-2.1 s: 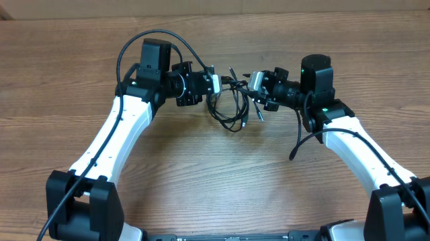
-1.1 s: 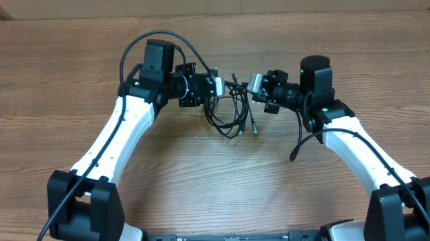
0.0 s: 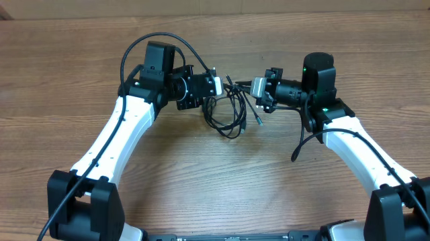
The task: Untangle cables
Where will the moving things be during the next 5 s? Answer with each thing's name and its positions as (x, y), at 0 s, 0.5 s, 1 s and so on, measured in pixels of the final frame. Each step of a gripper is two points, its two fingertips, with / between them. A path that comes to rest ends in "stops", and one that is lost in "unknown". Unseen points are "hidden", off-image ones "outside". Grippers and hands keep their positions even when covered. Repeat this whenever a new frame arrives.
black tangled cable bundle: (228, 110) (231, 110) (233, 113) (231, 113) (238, 117) (242, 115) (246, 111) (245, 112) (239, 114) (232, 130) (232, 122)
robot's left gripper: (211, 87)/(211, 87) (212, 87)/(212, 87) (217, 89)/(217, 89) (219, 88)/(218, 88) (213, 100)/(213, 100) (211, 105)/(211, 105) (217, 106)/(217, 107) (215, 120)/(215, 120) (203, 131)/(203, 132) (201, 124)/(201, 124) (202, 101)/(202, 101)
robot's right gripper: (237, 85)/(237, 84) (239, 98)/(243, 78) (241, 99)/(243, 87) (242, 95)/(242, 95) (239, 90)/(239, 90) (236, 87)/(236, 87) (235, 77)/(235, 77) (240, 64)/(240, 64) (253, 52)/(253, 52) (254, 68)/(257, 61) (245, 96)/(249, 80)

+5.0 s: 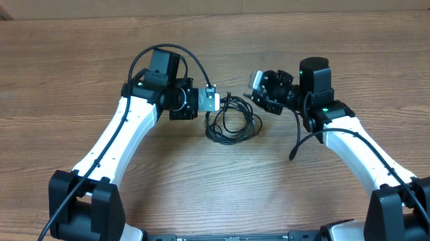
black tangled cable bundle: (232, 122) (234, 123) (237, 126) (240, 129) (240, 129) (240, 129) (240, 129) (240, 129) (240, 130) (239, 133) (240, 133)
robot's left gripper: (202, 101)/(202, 101) (211, 109)/(211, 109) (215, 121)/(215, 121) (221, 119)/(221, 119) (216, 102)/(224, 128) (214, 96)/(223, 122) (187, 71)/(204, 97) (165, 70)/(188, 89) stops
robot's right gripper: (245, 96)/(249, 80) (240, 124)/(246, 101) (239, 121)/(246, 105) (242, 117)/(253, 105) (244, 117)/(256, 111) (242, 118)/(254, 112) (232, 117)/(250, 110) (230, 110)/(252, 110) (237, 110)/(251, 111) (238, 115)/(249, 117) (243, 120)/(243, 120)

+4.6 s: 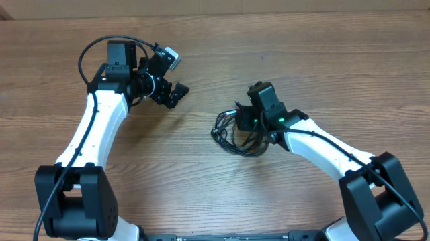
black tangled cable bundle: (239, 134) (240, 133) (233, 132) (217, 132) (213, 124) (209, 122) (213, 122) (220, 122) (223, 125) (224, 130) (226, 129)
robot's left gripper: (165, 72)/(188, 90) (165, 74)/(188, 92) (166, 74)/(188, 92) (177, 82)/(193, 101) (184, 86)/(197, 106) (196, 88)/(206, 110) (192, 85)/(204, 109) (196, 82)/(205, 103) (200, 78)/(210, 107) (196, 77)/(207, 105) (197, 77)/(208, 105)
robot's right gripper: (239, 118)/(248, 119) (242, 120)/(242, 120) (225, 120)/(225, 120) (212, 122)/(212, 122) (216, 106)/(216, 106) (212, 105)/(212, 105) (229, 95)/(229, 95) (229, 100)/(229, 100) (229, 100)/(229, 100) (230, 108)/(230, 108) (229, 104)/(229, 104)

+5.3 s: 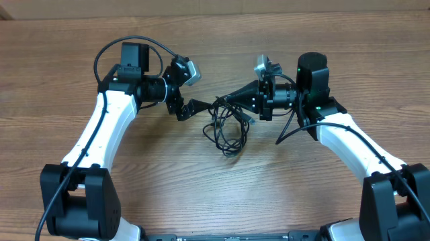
black tangled cable bundle: (228, 126) (232, 121) (228, 122) (225, 123) (225, 123) (226, 122) (225, 121) (218, 123) (212, 123) stops
robot's left gripper: (200, 77)/(210, 106) (202, 78)/(211, 106) (201, 77)/(211, 106) (200, 77)/(210, 105) (207, 78)/(216, 107) (204, 73)/(217, 101) (203, 69)/(217, 96) (201, 68)/(216, 95) (197, 69)/(213, 94) (179, 84)/(200, 105) (162, 100)/(188, 113)
robot's right gripper: (229, 98)/(229, 98) (230, 90)/(230, 90) (229, 92)/(229, 92) (228, 102)/(228, 102) (225, 105)/(225, 105) (225, 106)/(225, 105) (225, 107)/(225, 106) (226, 111)/(226, 108) (226, 112)/(225, 105) (233, 103)/(240, 96) (238, 101)/(251, 94)

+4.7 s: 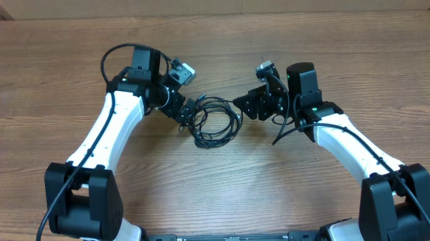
robot's left gripper: (169, 91)/(193, 109) (160, 106)/(188, 116) (181, 120)/(206, 123) (166, 132)/(194, 122) (168, 136)/(188, 118) (176, 132)/(184, 122) (185, 129)/(193, 120) (190, 124)/(190, 124) (185, 126)/(192, 119) (185, 123)/(189, 119) (181, 122)/(187, 117)

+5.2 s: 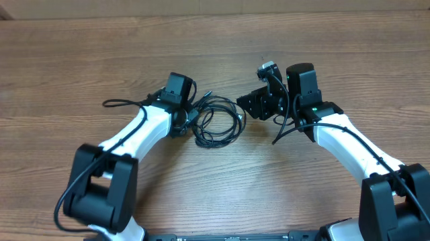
black tangled cable bundle: (217, 121) (221, 120) (225, 119) (227, 119) (229, 119) (218, 110) (197, 95) (177, 81) (187, 92) (196, 101) (196, 101)
robot's left gripper: (184, 122)/(187, 119) (194, 119)/(194, 119) (190, 126)/(201, 114) (194, 123)/(202, 115) (203, 121)/(203, 121) (203, 119)/(203, 119) (187, 80)/(187, 80) (174, 45)/(175, 45) (173, 41)/(173, 41) (172, 55)/(172, 55) (159, 77)/(191, 82)

